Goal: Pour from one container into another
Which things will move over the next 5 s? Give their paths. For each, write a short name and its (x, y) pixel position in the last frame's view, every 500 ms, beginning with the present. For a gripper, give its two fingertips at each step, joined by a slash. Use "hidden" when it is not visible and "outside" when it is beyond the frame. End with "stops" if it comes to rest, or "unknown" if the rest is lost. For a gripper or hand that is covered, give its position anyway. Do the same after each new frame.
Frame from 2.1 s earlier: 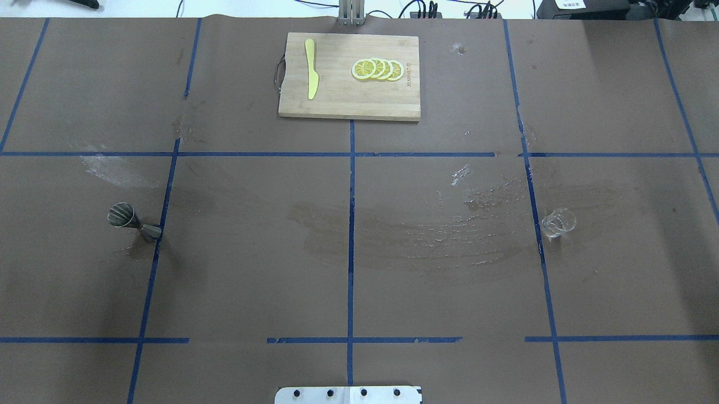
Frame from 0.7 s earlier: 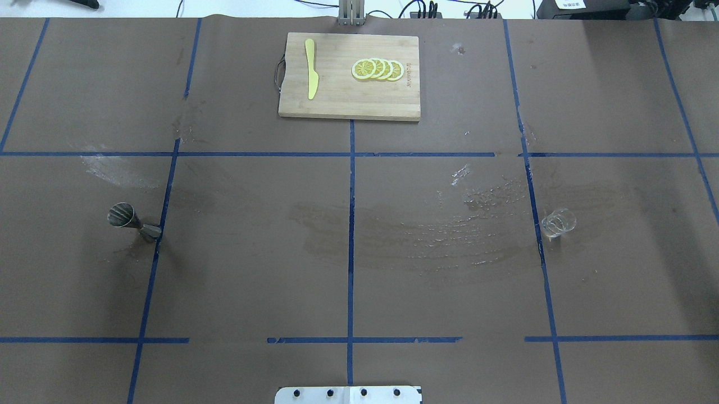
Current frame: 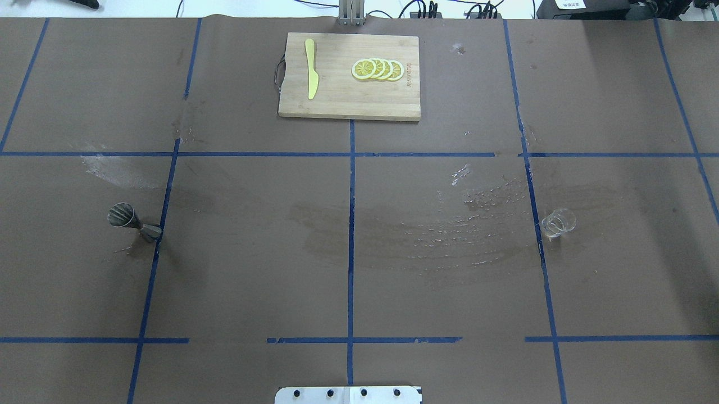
robot's left gripper: outside outside/(12, 110) (35, 123)/(76, 140) (75, 173)/(119, 185) (86, 203)/(130, 212) (103, 214)/(147, 223) (115, 220)/(157, 227) (121, 220)/(159, 227) (124, 220)/(154, 226) (125, 220)/(153, 225) (131, 219)/(149, 222)

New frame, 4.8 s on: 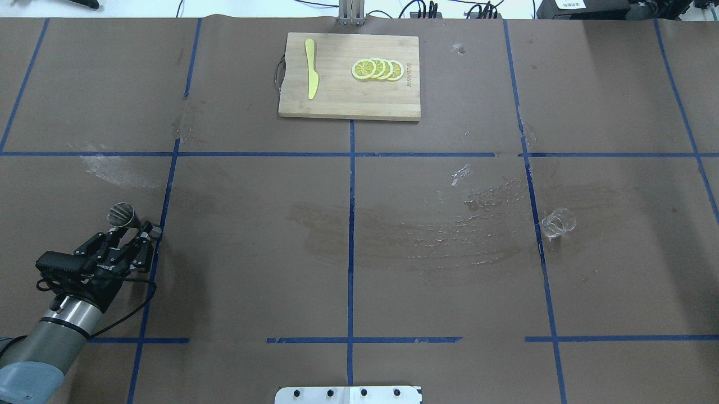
steel double-cone jigger: (134, 222) (134, 222) (134, 222) (134, 221) (133, 218) (137, 211) (172, 197) (243, 181) (320, 168) (345, 154) (351, 149)
robot's left gripper: (129, 219)/(151, 223) (130, 217)/(148, 220) (131, 218)/(149, 221) (136, 218)/(150, 220) (139, 216)/(148, 217) (140, 209)/(150, 212) (175, 193)/(184, 198) (248, 179)/(254, 187) (326, 174)/(330, 183) (347, 156)/(350, 166) (351, 153)/(354, 162)

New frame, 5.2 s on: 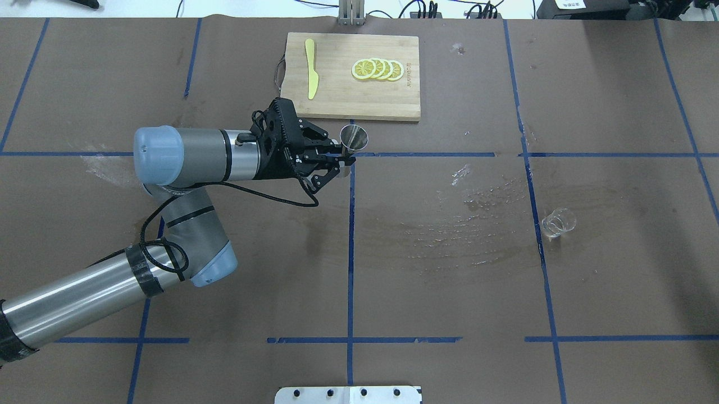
robot's right gripper: outside (694, 140)/outside (636, 160)/(684, 157) (600, 176)/(647, 176) (573, 194)/(621, 193) (552, 204)/(600, 201) (548, 211)/(595, 208) (539, 215)/(583, 212) (539, 217)/(582, 216) (540, 218)/(579, 217) (543, 217)/(570, 216)

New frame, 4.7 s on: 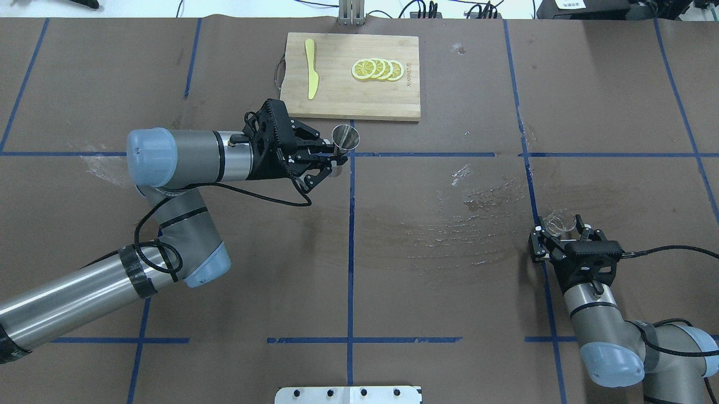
small clear glass measuring cup: (558, 223) (556, 223) (553, 220) (550, 204) (543, 161) hidden hidden hidden (434, 106) (418, 119) (409, 119)
robot's right gripper: (540, 217)/(577, 217) (544, 216)/(567, 216) (540, 213)/(563, 213) (540, 200)/(563, 198) (529, 155)/(554, 150) (501, 96)/(525, 89) (464, 57)/(488, 46) (435, 77)/(459, 62) (416, 112)/(438, 96) (410, 119)/(431, 102) (404, 117)/(425, 99)

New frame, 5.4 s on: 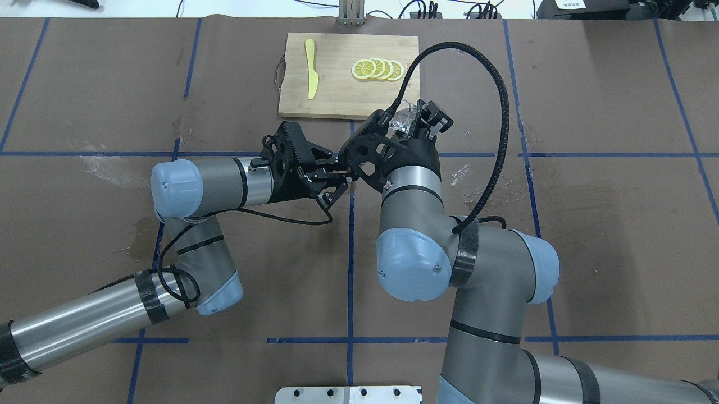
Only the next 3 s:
small clear glass measuring cup: (407, 118) (401, 119) (392, 122) (386, 125) (380, 128) stops
robot's right gripper: (405, 117)/(424, 98) (403, 117)/(422, 97) (396, 121)/(414, 101) (392, 123)/(409, 102) (387, 127)/(404, 106) (385, 126)/(398, 104) (387, 125)/(397, 103)

